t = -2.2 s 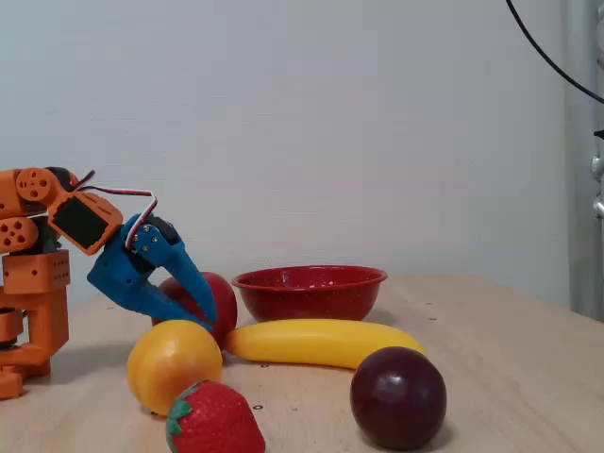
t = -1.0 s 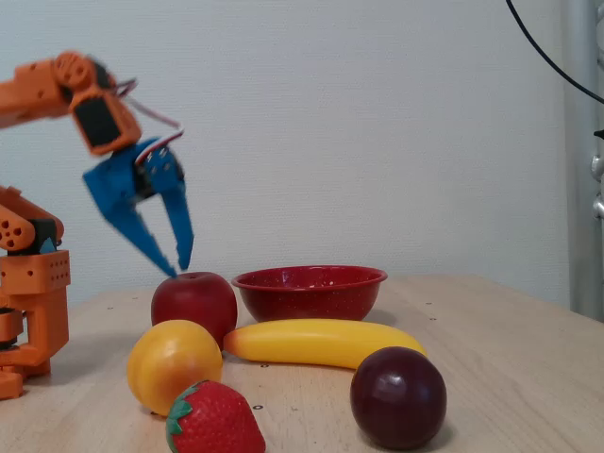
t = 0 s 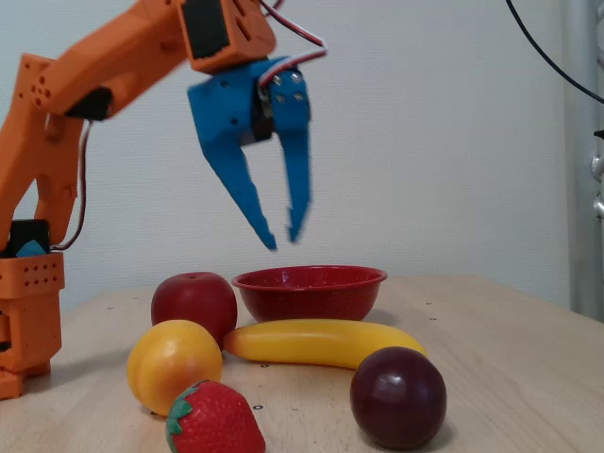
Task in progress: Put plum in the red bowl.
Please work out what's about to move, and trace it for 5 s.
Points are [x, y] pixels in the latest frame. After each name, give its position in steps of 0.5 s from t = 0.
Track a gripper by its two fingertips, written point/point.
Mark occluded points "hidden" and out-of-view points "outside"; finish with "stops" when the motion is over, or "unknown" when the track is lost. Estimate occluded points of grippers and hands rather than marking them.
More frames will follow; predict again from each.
dark purple plum: [398, 397] [398, 397] [398, 397] [398, 397] [398, 397] [398, 397] [398, 397] [398, 397] [394, 398] [382, 375] [355, 260]
blue gripper: [274, 248]/[293, 241] [304, 314]/[444, 251] [316, 387]/[477, 304] [323, 428]/[485, 345] [326, 441]/[485, 360] [337, 442]/[493, 356] [343, 444]/[494, 359] [343, 444]/[479, 384] [344, 444]/[462, 402] [343, 420]/[447, 383] [324, 305]/[418, 261]

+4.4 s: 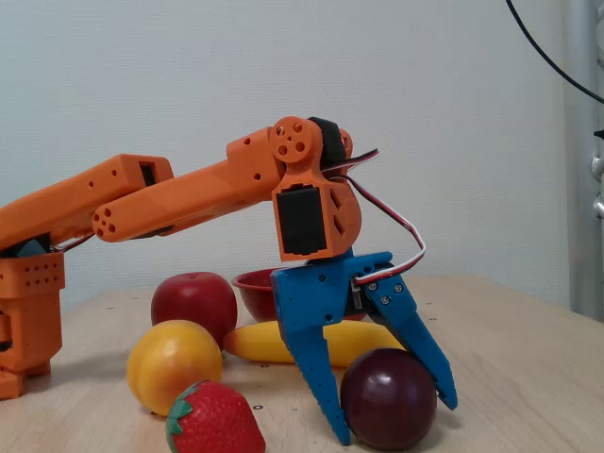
dark purple plum: [388, 398] [361, 283] [334, 167] [316, 170] [302, 203] [295, 241] [300, 287] [312, 295] [310, 298] [304, 302] [304, 302]
blue gripper: [346, 444]/[453, 408] [328, 328]/[424, 286] [309, 212]/[395, 164] [296, 210]/[366, 166] [285, 236]/[338, 200] [276, 263]/[326, 234] [273, 290]/[340, 269] [274, 237]/[314, 221] [260, 223]/[280, 210] [241, 225]/[247, 213] [245, 287]/[250, 276]

